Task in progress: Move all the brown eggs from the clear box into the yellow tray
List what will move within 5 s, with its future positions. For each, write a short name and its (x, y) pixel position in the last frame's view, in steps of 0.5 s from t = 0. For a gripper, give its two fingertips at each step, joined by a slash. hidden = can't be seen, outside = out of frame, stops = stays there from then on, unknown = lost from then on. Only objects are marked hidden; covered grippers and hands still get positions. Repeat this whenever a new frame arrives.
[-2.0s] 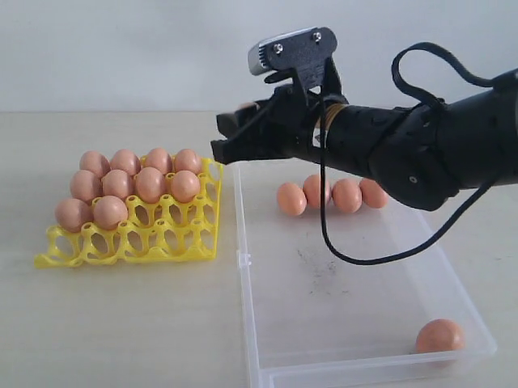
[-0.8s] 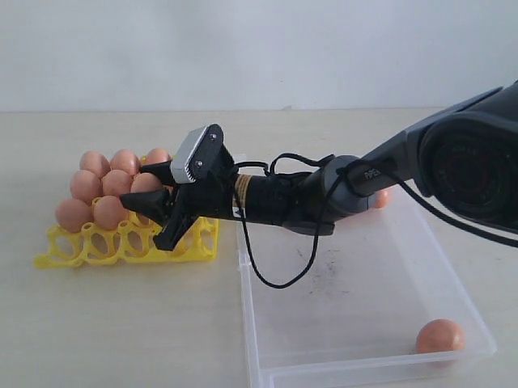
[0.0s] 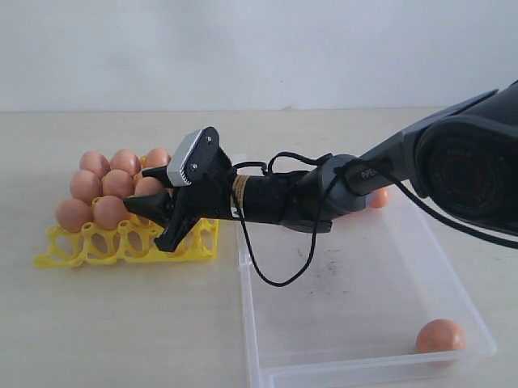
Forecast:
brown egg: (150, 192) (144, 199) (146, 204) (148, 208) stops
brown egg: (440, 338) (440, 338) (440, 338) (440, 338) (440, 338) (440, 338) (440, 338) (440, 338) (440, 338) (440, 338) (427, 340)
robot's right gripper: (129, 202)/(145, 178) (125, 212)/(140, 187) (125, 209)/(141, 184) (122, 205)/(145, 175) (82, 135)/(82, 135) (229, 123)/(229, 122) (434, 183)/(434, 183) (458, 315)/(458, 315) (453, 318)/(455, 291) (471, 337)/(450, 297) (451, 348)/(430, 308)

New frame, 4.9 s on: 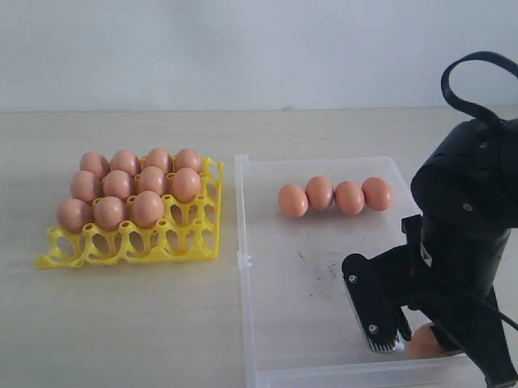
brown egg: (429, 341) (421, 336) hidden (293, 150) (186, 97) (187, 161) (183, 185) (185, 187) (186, 191) (186, 197) (185, 205)
brown egg: (293, 200) (293, 200) (293, 200) (293, 200) (293, 200) hidden hidden hidden hidden hidden (310, 200)
brown egg: (320, 193) (320, 193) (320, 193) hidden (320, 193) hidden hidden hidden hidden hidden (338, 193)
brown egg: (350, 198) (350, 198) (350, 198) (350, 198) (350, 198) hidden hidden hidden hidden hidden (367, 200)
brown egg: (377, 194) (377, 194) (377, 194) (377, 194) hidden hidden hidden hidden (396, 196) stops
clear plastic box: (355, 270) (355, 270) (355, 270) (355, 270) (355, 270) (355, 270) (356, 270) (361, 269) (369, 270) stops
robot's right gripper: (459, 351)/(438, 311) (440, 358)/(420, 319) (433, 360)/(427, 322) (262, 130)/(288, 104) (145, 107)/(175, 85) (162, 171)/(183, 154) (163, 196)/(182, 180) (167, 198)/(186, 182) (169, 203)/(188, 186) (168, 207)/(191, 185) (168, 179)/(196, 159)

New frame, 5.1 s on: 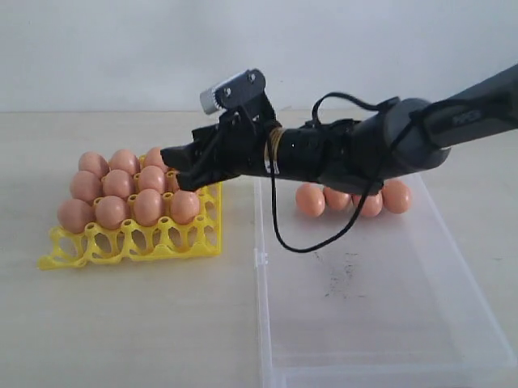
brown egg: (310, 200) (310, 200) (310, 200) (310, 200) (310, 200) (309, 200) (308, 205) (318, 207) (321, 202) (311, 176) (231, 128)
brown egg: (338, 193) (338, 193) (338, 193) (338, 193) (338, 193) (338, 193) (339, 194) (347, 197) stops
brown egg: (367, 200) (367, 200) (367, 200) (367, 200) (367, 200) (367, 200) (369, 200) (377, 203) stops
brown egg: (396, 196) (396, 196) (396, 196) (396, 196) (396, 196) (396, 196) (398, 196) (405, 199) stops
robot's right gripper: (164, 154)/(193, 135) (227, 112)/(227, 112) (333, 113)/(333, 113) (407, 85)/(407, 85) (357, 159)/(358, 159) (284, 174)/(311, 165) (286, 196)/(310, 187) (299, 214)/(320, 201) (302, 220)/(321, 206) (290, 176)/(312, 164) (218, 136)/(243, 120)

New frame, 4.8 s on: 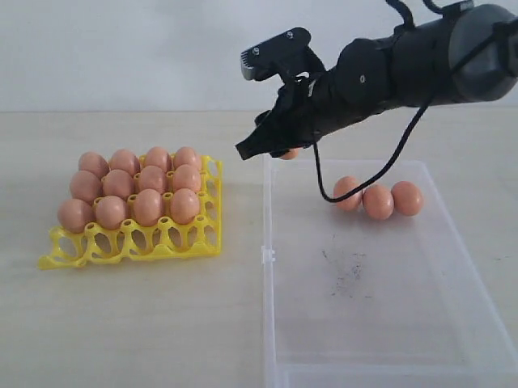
brown egg: (149, 207) (149, 207) (149, 207) hidden hidden hidden hidden hidden (158, 196) stops
brown egg: (185, 206) (185, 206) (185, 206) (185, 206) (185, 206) (185, 206) (185, 204) (187, 202) (191, 198) stops
brown egg: (286, 145) (149, 102) (85, 169) (61, 214) (70, 223) (69, 220) (70, 218) (72, 215) (76, 215) (79, 223) (79, 228)
yellow egg tray: (136, 215) (136, 215) (136, 215) (136, 215) (136, 215) (137, 214) (138, 213) (140, 210) (144, 205) stops
robot's right gripper: (260, 144)/(284, 130) (130, 111)/(160, 90) (43, 183)/(68, 156) (33, 221)/(52, 195) (44, 232)/(62, 206) (44, 232)/(62, 205) (46, 225)/(65, 200) (49, 220)/(69, 196) (54, 222)/(75, 198) (54, 225)/(78, 196) (26, 181)/(56, 157)

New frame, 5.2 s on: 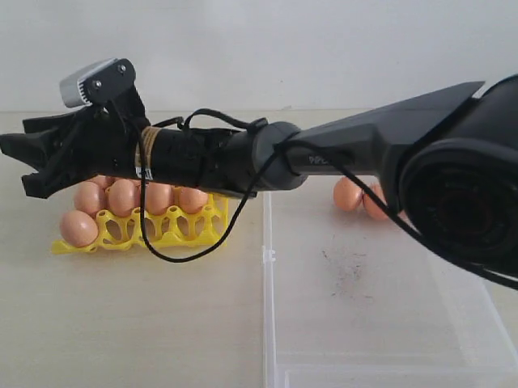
brown egg: (348, 194) (348, 194) (348, 194) (348, 194) (348, 194) (350, 195) (351, 192) (321, 154) (234, 113) (154, 139) (113, 174)
brown egg: (378, 202) (378, 202) (378, 202) (378, 202) (378, 202) (380, 206) (383, 210) (383, 208) (381, 205) hidden (366, 206)
clear plastic box: (381, 272) (381, 272) (381, 272) (381, 272) (381, 272) (381, 272) (381, 271) (379, 267) (378, 264) (378, 264) (366, 265)
robot's right gripper: (2, 142)/(22, 129) (94, 104)/(94, 104) (335, 86)/(335, 86) (332, 174)/(332, 174) (315, 178)/(353, 174) (326, 192)/(362, 190) (330, 197)/(357, 193) (310, 147)/(337, 142) (198, 109)/(226, 92) (126, 146)/(147, 125) (91, 181)/(108, 160)

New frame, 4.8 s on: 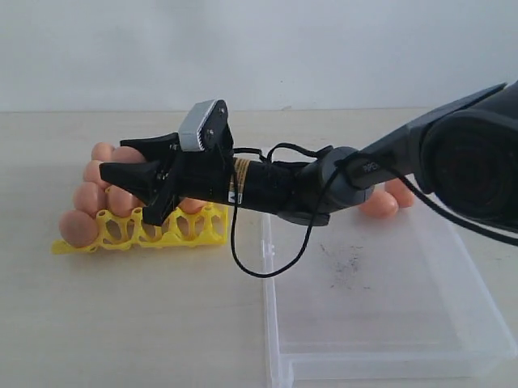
brown egg: (79, 228) (79, 228) (79, 227) (80, 226) (79, 226) (76, 223) (72, 221) stops
brown egg: (128, 163) (91, 189) (96, 193) (98, 193) (97, 196) (96, 203) (95, 211) hidden hidden (108, 220) (108, 220)
brown egg: (378, 203) (348, 212) (332, 210) (352, 223) (395, 259) (397, 262) (398, 265) (400, 264) stops
brown egg: (400, 192) hidden hidden hidden hidden hidden hidden hidden hidden (379, 196) (379, 196)
clear plastic box: (378, 264) (349, 267) stops
robot's right gripper: (105, 169)/(122, 149) (66, 196)/(83, 173) (73, 199)/(92, 179) (77, 198)/(96, 184) (74, 204)/(93, 185) (74, 217)/(94, 195) (75, 217)/(95, 195) (75, 218)/(97, 195) (68, 200)/(92, 178) (46, 186)/(48, 183) (69, 173)/(70, 173)

